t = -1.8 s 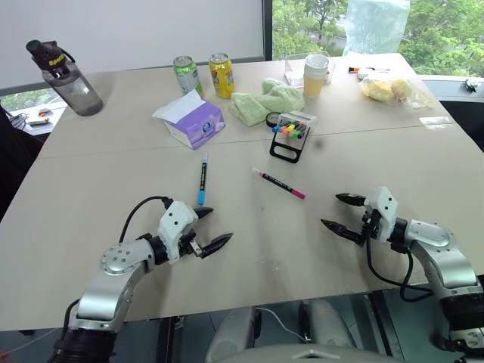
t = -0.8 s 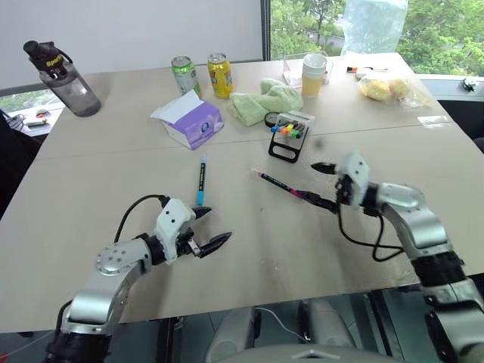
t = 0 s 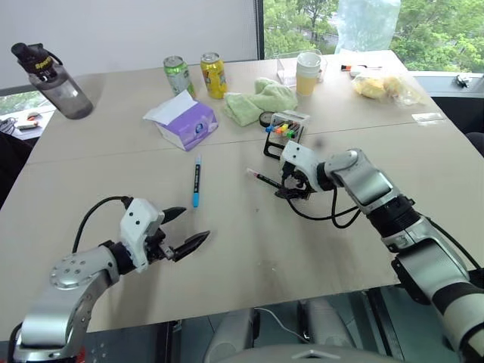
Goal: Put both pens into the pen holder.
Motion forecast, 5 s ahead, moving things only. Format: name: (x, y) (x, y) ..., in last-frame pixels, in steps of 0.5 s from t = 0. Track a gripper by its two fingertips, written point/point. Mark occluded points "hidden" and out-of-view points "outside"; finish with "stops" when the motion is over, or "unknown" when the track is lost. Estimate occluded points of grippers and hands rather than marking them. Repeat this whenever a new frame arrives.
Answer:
black pen with pink end: (273, 183) (258, 179) (257, 157) (285, 132) (299, 121) (280, 144) (267, 153) (268, 141) (273, 141) (274, 136) (273, 130)
black pen with blue end: (197, 181) (197, 181) (197, 181) (193, 182) (190, 183) (186, 184) stops
left gripper: (187, 209)/(210, 231) (202, 189)/(227, 204) (202, 175)/(229, 191) (197, 162)/(224, 185) (196, 156)/(221, 181) (194, 153)/(220, 178) (193, 152)/(219, 177) (196, 155)/(222, 179) (202, 160)/(225, 184) (203, 163)/(226, 186) (201, 164)/(224, 187)
right gripper: (281, 175)/(275, 194) (270, 177)/(266, 187) (264, 161)/(261, 166) (285, 136)/(283, 140) (298, 123)/(297, 127) (279, 145)/(278, 148) (267, 153)/(265, 156) (268, 144)/(266, 147) (273, 144)/(271, 148) (274, 137)/(273, 141) (274, 128)/(273, 137)

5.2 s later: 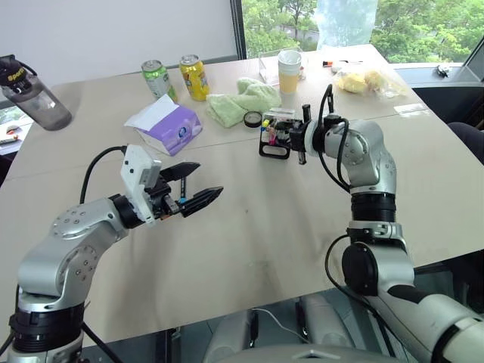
black pen with pink end: (273, 129) (278, 120) (282, 121) (288, 122) (293, 123) (296, 122) (298, 122) (293, 122) (293, 122) hidden (293, 122)
black pen with blue end: (183, 185) (183, 185) (187, 184) (192, 183) (191, 181) (214, 179) (256, 178) (260, 174) (275, 157) (277, 131) (279, 126)
clear pen holder with black stand: (277, 133) (277, 133) (281, 133) (286, 134) (291, 135) (294, 135) (296, 135) (291, 134) stops
left gripper: (200, 164)/(224, 188) (200, 164)/(223, 188) (189, 167)/(215, 183) (186, 175)/(208, 182) (186, 181)/(196, 181) (213, 179)/(217, 181) (258, 175)/(262, 179) (259, 175)/(265, 178) (246, 178)/(267, 200) (234, 164)/(258, 186) (223, 147)/(249, 168)
right gripper: (275, 126)/(274, 137) (267, 101)/(274, 140) (286, 142)/(265, 154) (293, 156)/(279, 179) (299, 166)/(291, 200) (293, 149)/(278, 173) (270, 144)/(262, 147) (259, 151)/(255, 154) (272, 136)/(269, 138) (267, 114)/(262, 123) (275, 108)/(272, 119)

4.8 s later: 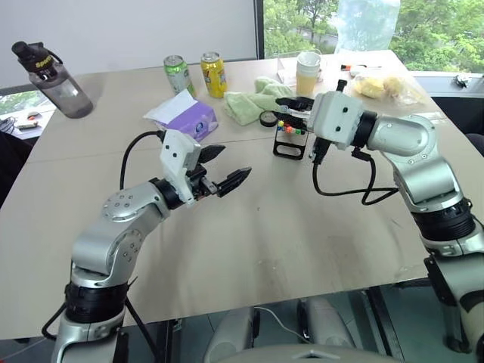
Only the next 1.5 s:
left gripper: (225, 147)/(252, 168) (220, 148)/(246, 169) (217, 147)/(244, 168) (207, 159)/(234, 178)
right gripper: (275, 101)/(271, 113) (274, 119)/(272, 129) (281, 113)/(277, 129) (283, 131)/(274, 159)

